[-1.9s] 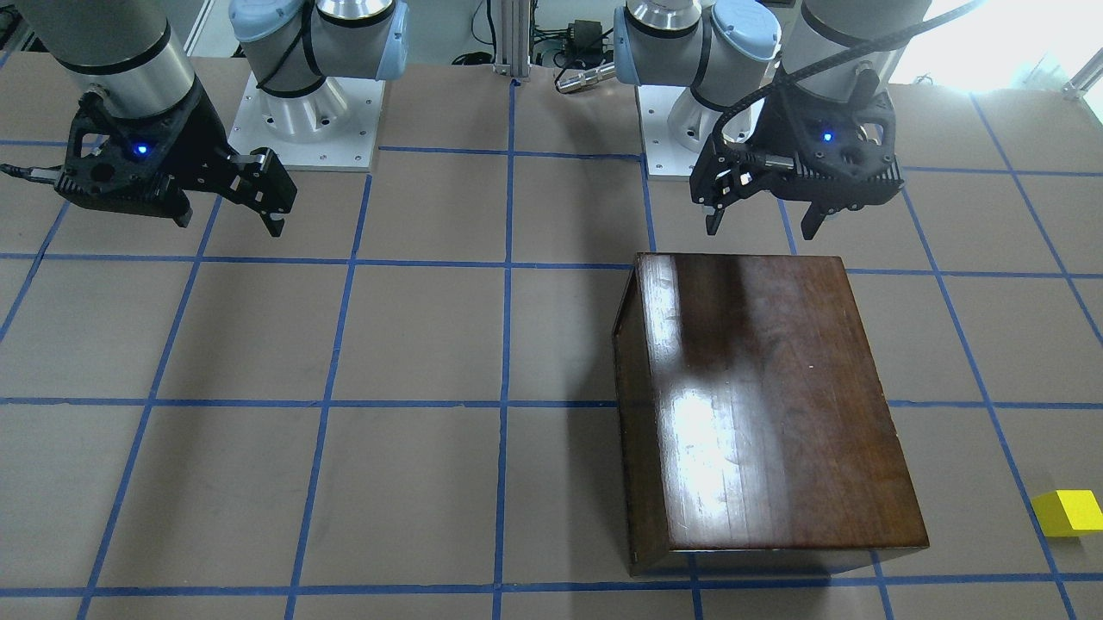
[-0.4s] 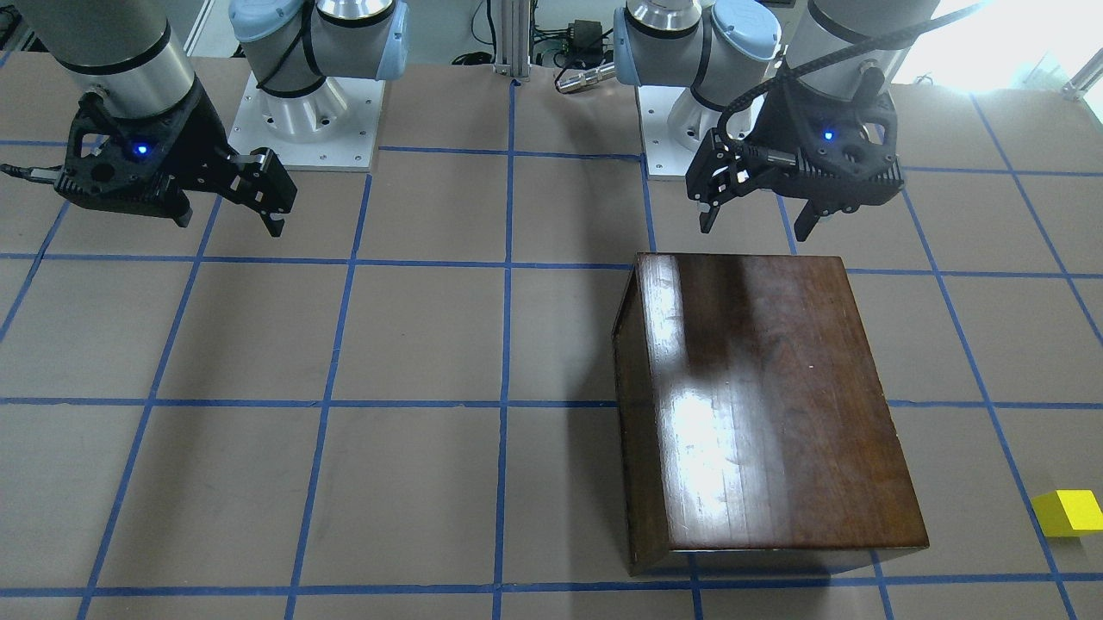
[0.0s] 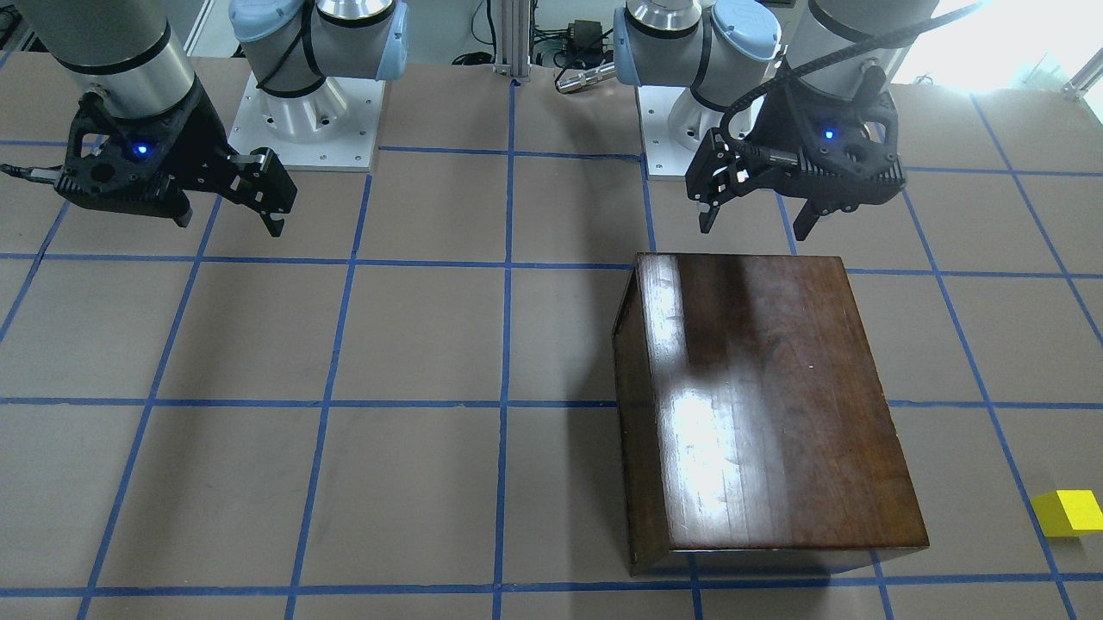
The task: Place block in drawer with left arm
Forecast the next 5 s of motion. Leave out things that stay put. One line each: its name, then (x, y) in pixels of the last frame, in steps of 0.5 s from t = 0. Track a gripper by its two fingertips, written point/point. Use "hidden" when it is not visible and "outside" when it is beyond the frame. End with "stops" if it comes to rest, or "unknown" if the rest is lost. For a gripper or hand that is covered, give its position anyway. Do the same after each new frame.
robot's left gripper: (791, 237)/(705, 230) (805, 276)/(720, 270) (904, 328)/(820, 322) (966, 380)/(888, 370) (974, 409)/(911, 398) (954, 409)/(904, 397) (921, 403)/(877, 393) (908, 404)/(866, 399) (902, 406)/(861, 403) stops

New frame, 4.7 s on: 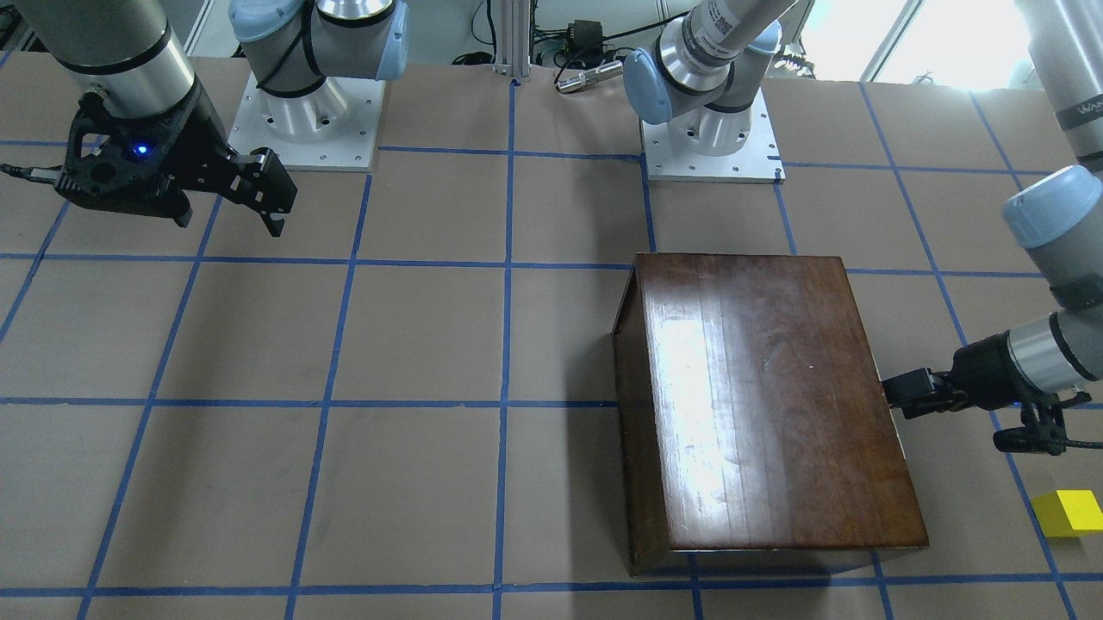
wooden drawer with pale interior: hidden hidden hidden (810, 408) (815, 408) (820, 408) (828, 408) (836, 408) (844, 408) (850, 408) (855, 408)
robot's left gripper: (899, 412)/(858, 409) (911, 418)/(869, 415) (928, 422)/(883, 418) (944, 421)/(896, 417) (952, 420)/(903, 414) (957, 417)/(907, 411) (973, 414)/(922, 409) (979, 411)/(928, 407) (985, 410)/(934, 406) (992, 407)/(940, 404) (994, 408)/(943, 405)

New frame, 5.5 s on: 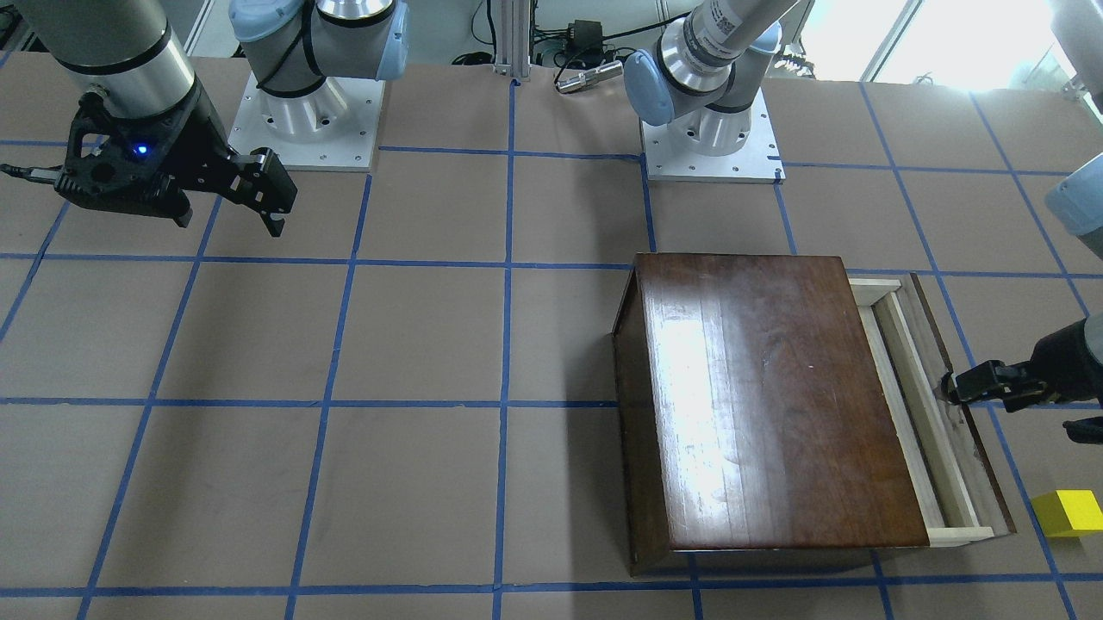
wooden drawer with pale interior: (858, 408) (862, 408) (865, 408) (868, 408) (873, 408) (876, 408) stops
robot's left gripper: (1001, 405)/(950, 402) (1003, 404)/(952, 402) (1010, 406)/(959, 403) (1018, 405)/(966, 402) (1023, 404)/(971, 401) (1027, 403)/(974, 399) (1031, 401)/(978, 397) (1040, 403)/(986, 399) (1045, 404)/(990, 400) (1085, 428)/(1027, 424) outside/(1057, 459)

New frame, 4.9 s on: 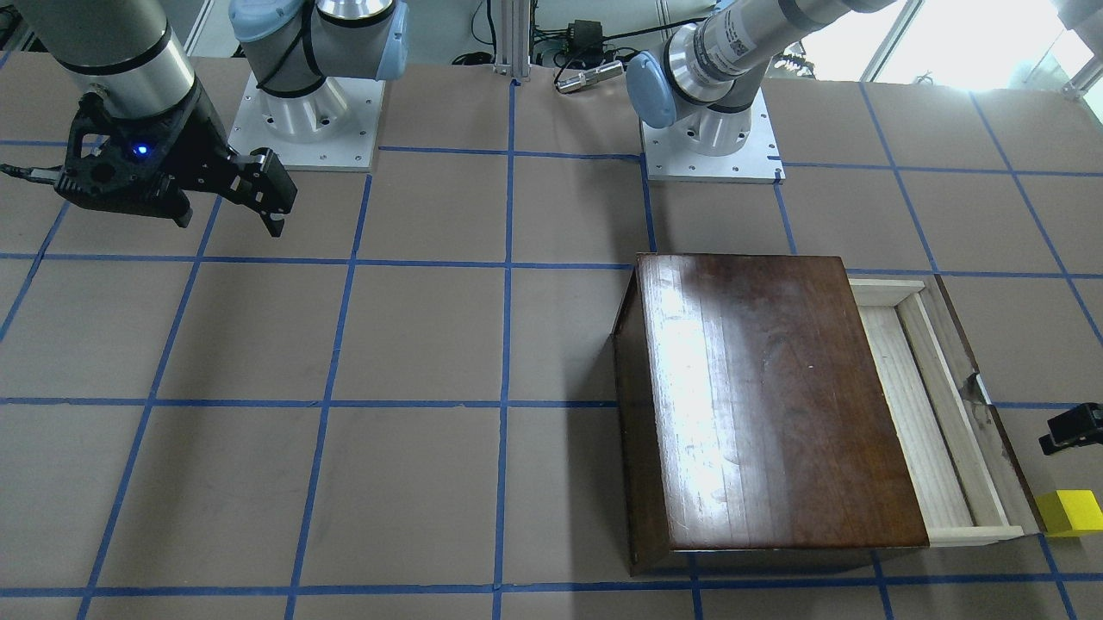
yellow block: (1069, 513) (1069, 513) (1069, 513) (1069, 513) (1069, 513) (1069, 513) (1076, 506) (1083, 498) (1091, 491) (1083, 435) (1064, 380)
robot's left gripper: outside/(1046, 450) outside/(1077, 480) outside/(1082, 506) outside/(1067, 509) outside/(1059, 508) (1101, 517)/(1050, 509) (1092, 518)/(1046, 510) (1088, 517)/(1052, 511) outside/(1074, 494) outside/(1070, 439) (1088, 384)/(1048, 380)

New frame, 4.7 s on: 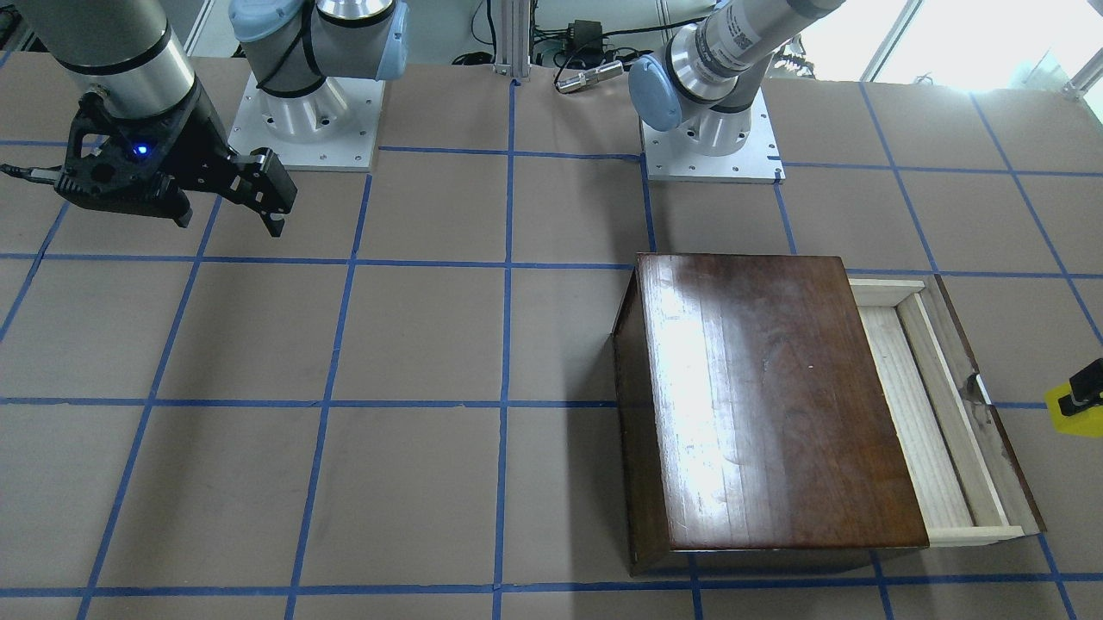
yellow block: (1079, 410) (1053, 359) (993, 344) (941, 347) (927, 366) (915, 386) (915, 396) stops
robot's left gripper: outside/(1063, 413) (1074, 363)/(1035, 362) (1012, 342)/(973, 344) (957, 347)/(917, 349) (942, 370)/(903, 369) (928, 390)/(891, 388) (925, 405)/(887, 404) (949, 393)/(883, 393) (967, 344)/(896, 344) (962, 274)/(885, 270) (943, 211)/(863, 206)

